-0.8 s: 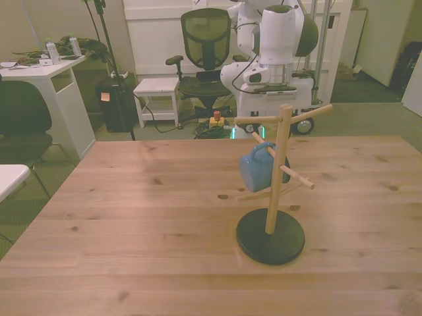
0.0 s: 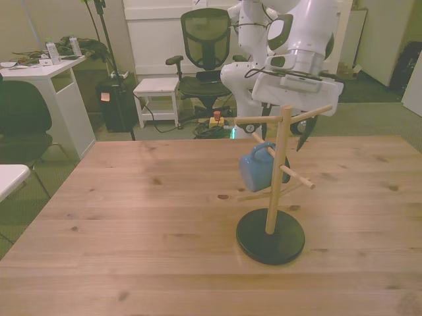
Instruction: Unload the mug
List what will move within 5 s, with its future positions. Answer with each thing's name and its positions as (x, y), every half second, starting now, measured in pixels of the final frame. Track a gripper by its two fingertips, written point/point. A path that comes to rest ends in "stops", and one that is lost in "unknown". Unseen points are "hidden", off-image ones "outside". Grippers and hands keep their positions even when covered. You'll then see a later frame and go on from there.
blue mug: (264, 169) (264, 169) (264, 169) (264, 169) (264, 169) (265, 168) (270, 166) (274, 160) (277, 152) (274, 144) (272, 132)
gripper: (265, 140)/(297, 147) (277, 142)/(309, 156) (272, 140)/(304, 159) (259, 146)/(290, 167) (248, 146)/(277, 167) (251, 149)/(270, 163) (256, 152)/(264, 158) (262, 151)/(262, 151) (265, 140)/(265, 140) (263, 134)/(263, 134) (252, 124)/(252, 124)

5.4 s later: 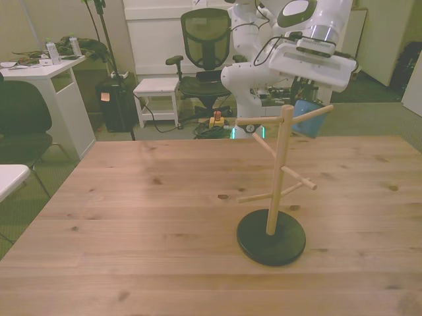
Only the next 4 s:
blue mug: (308, 118) (324, 139) (322, 154) (317, 164) (315, 172) (314, 176) stops
gripper: (290, 113)/(290, 113) (308, 135)/(308, 135) (310, 153)/(310, 153) (305, 161)/(305, 161) (302, 170)/(302, 170) (301, 175)/(301, 175) (299, 177)/(299, 177) (291, 166)/(303, 166) (295, 120)/(319, 120)

